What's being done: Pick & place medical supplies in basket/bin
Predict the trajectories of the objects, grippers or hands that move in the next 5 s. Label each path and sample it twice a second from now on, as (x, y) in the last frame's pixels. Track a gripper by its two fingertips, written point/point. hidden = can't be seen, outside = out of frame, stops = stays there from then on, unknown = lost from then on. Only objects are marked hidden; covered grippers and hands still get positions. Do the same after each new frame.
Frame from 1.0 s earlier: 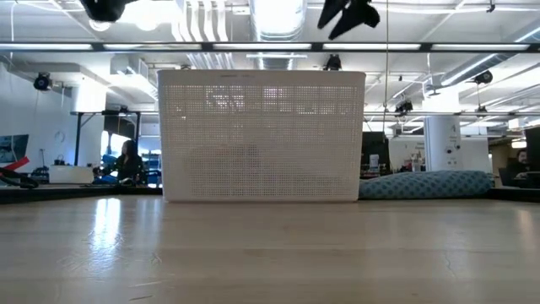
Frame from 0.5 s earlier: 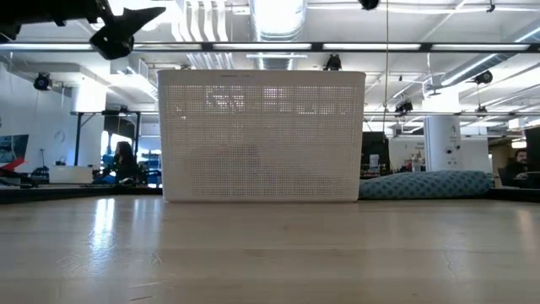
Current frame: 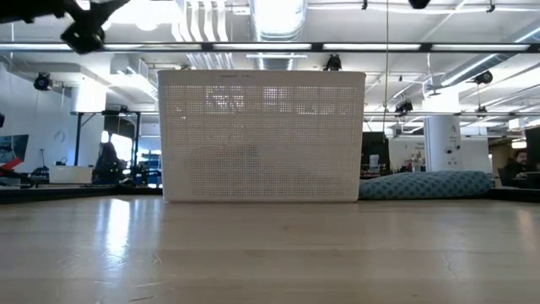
robot's left gripper: (140, 6)/outside (135, 37)/(123, 5) (131, 40)/(118, 8) (135, 59)/(125, 29) (134, 87)/(125, 60) (136, 84)/(126, 56) (138, 105)/(131, 81) (137, 129)/(132, 108) (135, 146)/(130, 128) (133, 153)/(129, 137) (133, 153)/(129, 137)
robot's right gripper: outside outside outside/(421, 13) (444, 36)/(422, 60) (442, 42)/(420, 66) (451, 37)/(427, 61) (452, 33)/(428, 57) (448, 40)/(425, 63) (448, 40)/(425, 64) (466, 29)/(436, 55) (466, 29)/(436, 55)

